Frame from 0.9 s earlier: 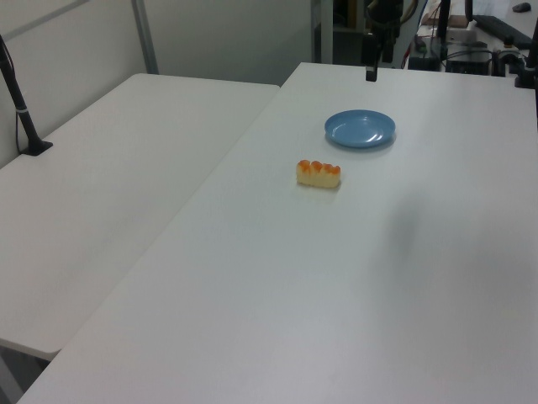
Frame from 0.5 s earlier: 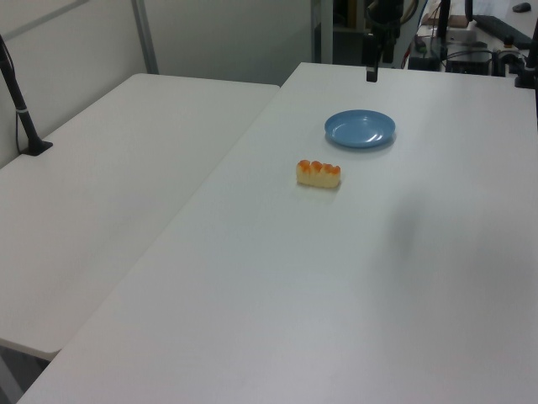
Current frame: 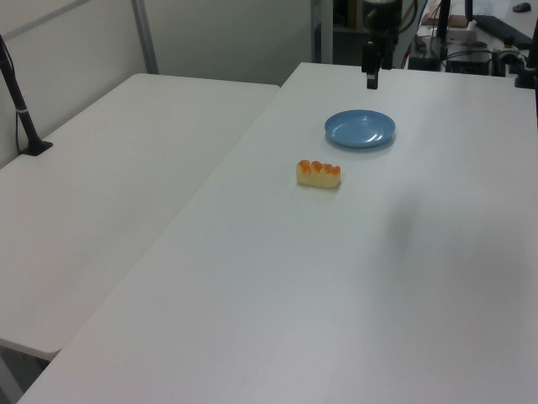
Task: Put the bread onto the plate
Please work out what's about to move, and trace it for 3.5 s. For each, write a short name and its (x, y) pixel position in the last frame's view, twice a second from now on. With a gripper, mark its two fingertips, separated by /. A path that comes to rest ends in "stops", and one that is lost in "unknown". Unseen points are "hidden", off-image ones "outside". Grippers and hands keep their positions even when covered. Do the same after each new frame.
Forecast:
yellow bread loaf: (319, 174) (319, 174) (319, 173) (318, 155) (328, 133) (349, 121) (353, 127) (353, 129)
gripper: (385, 72)/(372, 90) (341, 121)/(328, 140) (326, 160)/(314, 178) (318, 173)/(312, 182) (327, 131)/(323, 140) (353, 117)/(349, 127) (355, 120)/(349, 139) (344, 89)/(335, 109)

